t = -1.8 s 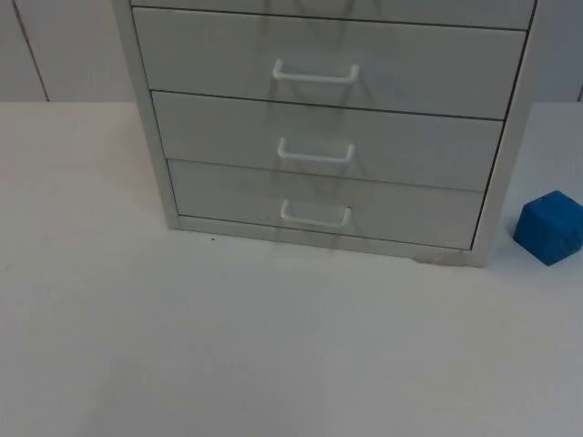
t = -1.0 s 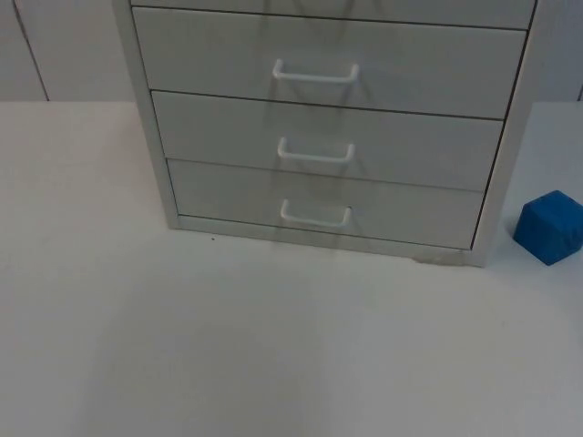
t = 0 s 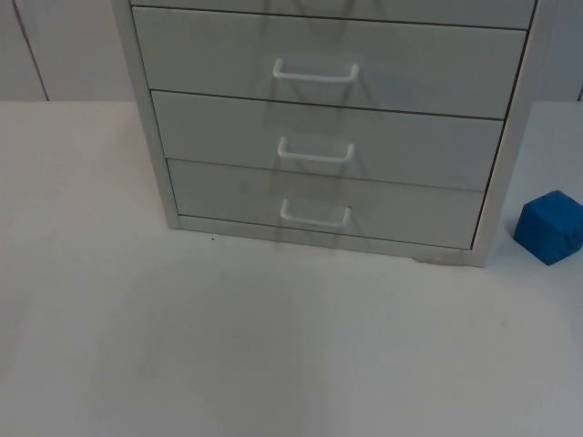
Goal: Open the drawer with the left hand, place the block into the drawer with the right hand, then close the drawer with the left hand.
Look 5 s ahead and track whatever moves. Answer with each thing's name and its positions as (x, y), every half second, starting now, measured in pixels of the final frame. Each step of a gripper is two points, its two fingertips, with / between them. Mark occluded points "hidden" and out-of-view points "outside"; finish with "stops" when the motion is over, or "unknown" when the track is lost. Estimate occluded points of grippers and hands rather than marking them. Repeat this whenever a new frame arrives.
white drawer with handle: (321, 206) (321, 206) (321, 206) (321, 206) (321, 206) (321, 206) (321, 206) (320, 208) (316, 226) (309, 253) (306, 265)
left gripper: outside (173, 300)/(137, 223) (242, 298)/(224, 220) (304, 308)/(301, 228) (320, 299)/(321, 222) (324, 274)/(327, 203) (320, 256)/(324, 203) (317, 241)/(319, 217) (305, 269)/(307, 258) (288, 327)/(290, 316) (281, 360)/(283, 341)

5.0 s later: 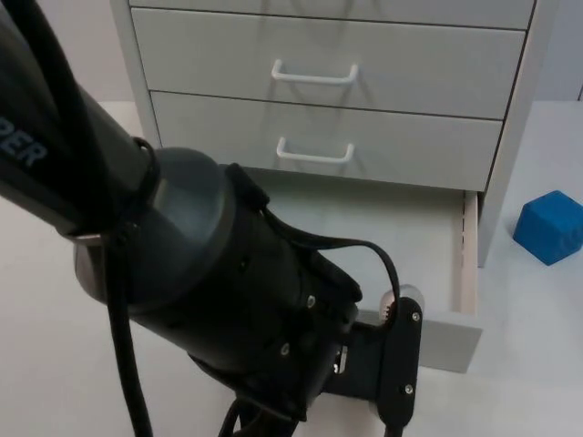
left gripper: (281, 360)/(283, 341) (287, 334)/(273, 292) (294, 308)/(263, 244) (262, 259)/(226, 182) (141, 164)/(129, 105) outside outside outside outside outside outside

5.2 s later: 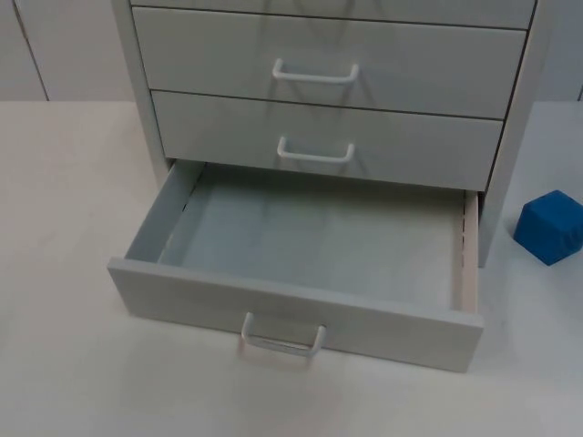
blue block: (550, 228) (550, 228) (550, 228) (554, 221) (576, 190) hidden hidden hidden (457, 247) (416, 254) (400, 270)
right gripper: outside outside (521, 224)/(532, 178) (519, 231)/(532, 188) outside outside outside outside (444, 258)/(443, 205) (395, 266)/(399, 218) (367, 269)/(365, 210)

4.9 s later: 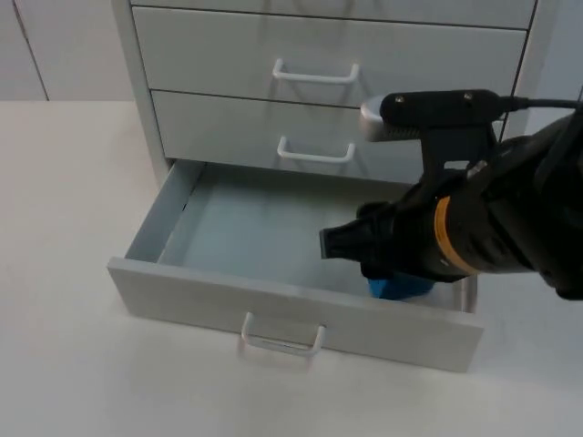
left gripper: outside outside outside outside outside outside outside outside outside (89, 302)/(83, 285) (195, 330)/(189, 316)
right gripper: (369, 273)/(366, 215) (359, 250)/(361, 188) (441, 237)/(423, 153) outside outside outside outside outside outside outside outside

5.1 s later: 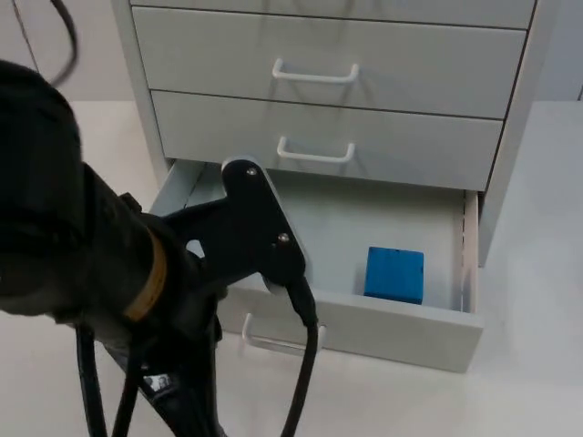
white drawer with handle: (306, 265) (306, 265) (306, 265) (308, 261) (316, 241) (319, 222) (320, 212) stops
blue block: (394, 276) (394, 276) (394, 276) (396, 269) (402, 236) (406, 214) hidden hidden hidden hidden hidden
left gripper: (216, 336)/(210, 322) (230, 324)/(224, 311) (239, 322)/(233, 310) (251, 310)/(245, 300) (278, 270)/(274, 260) (287, 237)/(283, 227) (281, 216)/(276, 207) (284, 214)/(280, 205) (286, 186)/(281, 177) (270, 129)/(262, 118) outside

